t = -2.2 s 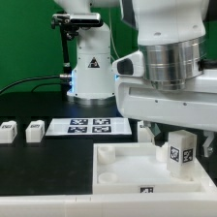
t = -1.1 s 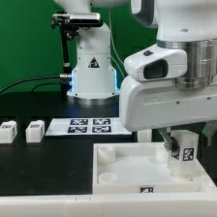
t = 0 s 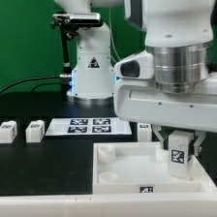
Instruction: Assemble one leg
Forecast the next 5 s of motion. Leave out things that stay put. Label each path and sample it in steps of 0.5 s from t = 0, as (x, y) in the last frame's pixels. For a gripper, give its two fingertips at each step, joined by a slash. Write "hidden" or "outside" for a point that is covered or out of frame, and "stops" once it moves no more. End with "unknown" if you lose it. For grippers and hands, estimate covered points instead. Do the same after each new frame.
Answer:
gripper: (171, 150)/(190, 153) (169, 150)/(192, 157) (162, 150)/(205, 154) (167, 154)/(206, 148) (166, 155)/(200, 144) (175, 152)/(191, 147) (173, 151)/(192, 149) (171, 149)/(190, 152) (171, 149)/(185, 155) (163, 147)/(199, 157) (161, 153)/(205, 151)

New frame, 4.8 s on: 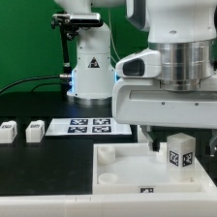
gripper: (160, 150)/(204, 153) (168, 155)/(205, 146) (169, 156)/(200, 147) (175, 154)/(193, 150) (174, 151)/(194, 154) (178, 148)/(192, 155) (174, 145)/(197, 159) (166, 148)/(208, 155) (162, 152)/(203, 148) (169, 151)/(195, 148) (173, 149)/(193, 150)

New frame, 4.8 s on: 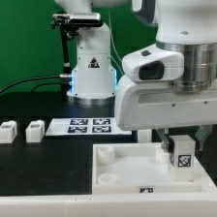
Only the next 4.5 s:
white table leg with markers: (181, 159) (182, 158) (182, 158) (181, 161) (181, 163) (181, 163) (180, 163) (175, 162) (170, 162) (168, 162)
white square tabletop: (145, 170) (146, 169) (146, 165) (145, 170) (144, 173) (144, 173) (143, 173) (139, 170) (134, 167) (132, 165)
gripper: (173, 150)/(192, 149) (174, 147)/(193, 151) (179, 145)/(191, 153) (180, 145)/(189, 155) (169, 143)/(202, 157) (161, 148)/(206, 149) (159, 152)/(198, 146) (169, 150)/(188, 148) (170, 148)/(189, 150) (159, 145)/(177, 151)

